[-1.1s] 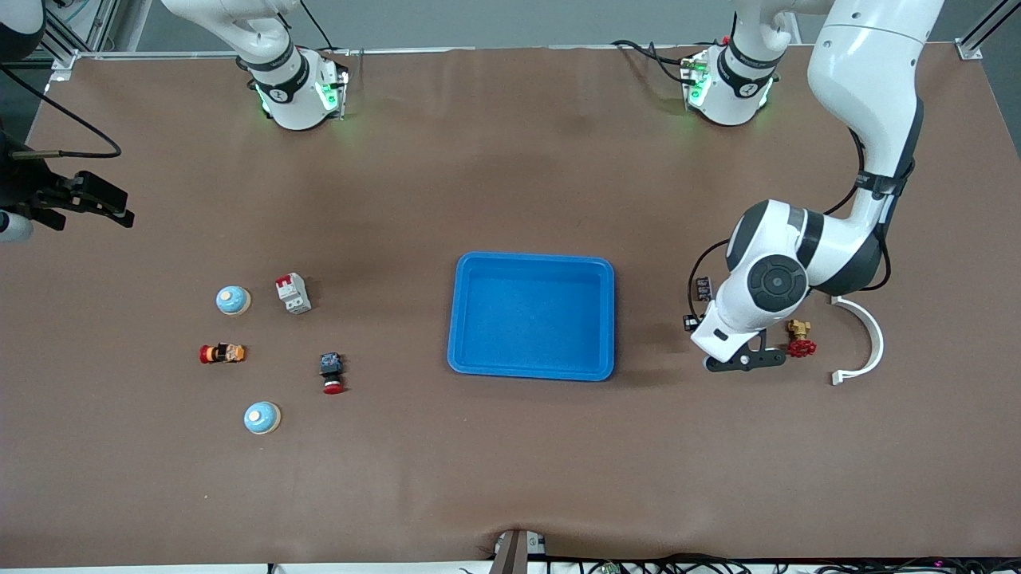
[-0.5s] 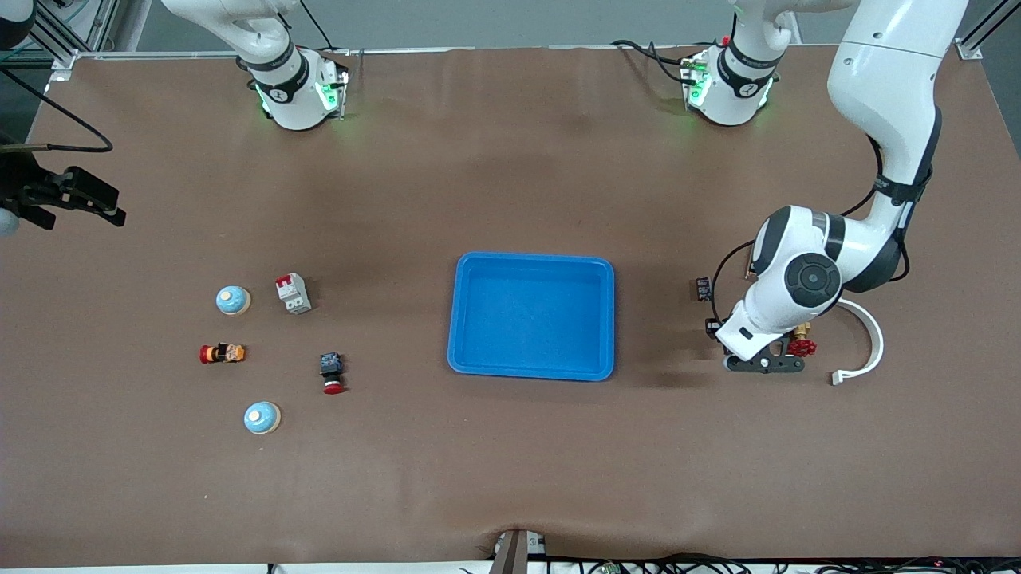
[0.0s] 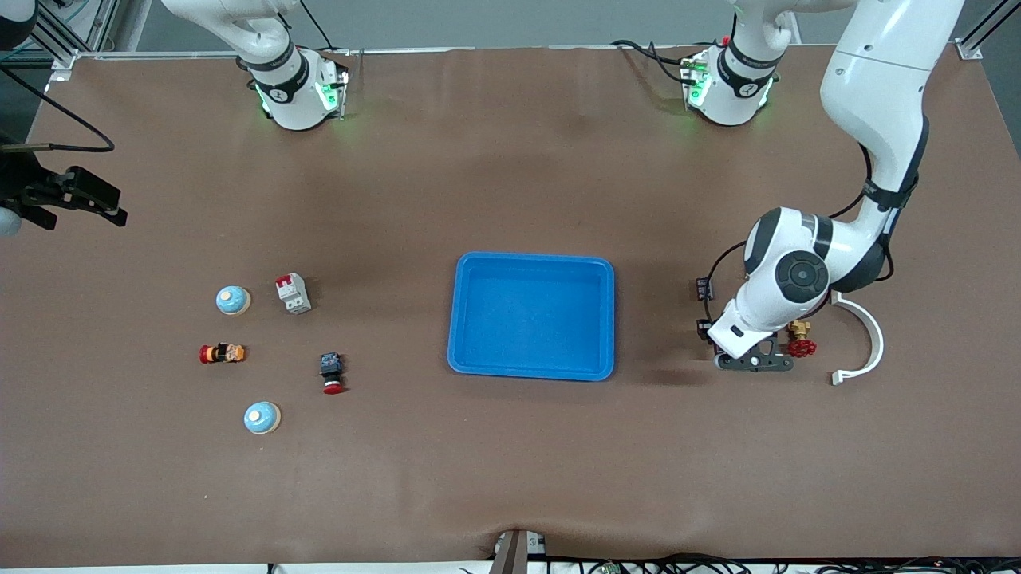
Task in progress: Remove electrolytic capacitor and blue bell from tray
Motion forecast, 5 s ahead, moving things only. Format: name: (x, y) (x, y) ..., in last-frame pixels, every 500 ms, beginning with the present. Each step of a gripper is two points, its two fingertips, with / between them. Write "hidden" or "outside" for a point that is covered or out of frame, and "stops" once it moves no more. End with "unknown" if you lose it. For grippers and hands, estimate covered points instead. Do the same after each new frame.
robot's left gripper: (712, 341)/(728, 341) (703, 342)/(719, 343) (702, 342)/(717, 343) (700, 343)/(715, 344) (694, 343)/(725, 344) (690, 342)/(732, 343) (695, 346)/(738, 345) (724, 368)/(770, 364) (773, 368)/(825, 359) (821, 339)/(877, 325) (859, 260)/(923, 251)

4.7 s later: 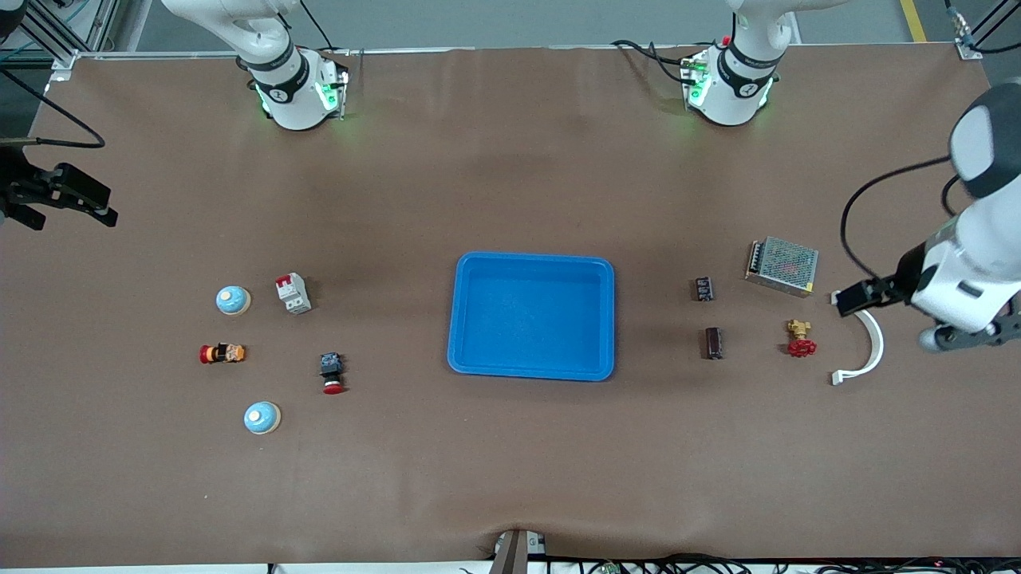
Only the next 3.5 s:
robot's left gripper: (843, 313)/(901, 301) (854, 229)/(920, 222) (863, 210)/(931, 208) (872, 227)/(941, 225) (876, 226)/(946, 226) (878, 224)/(949, 226) (862, 219)/(935, 225) (879, 219)/(953, 224)

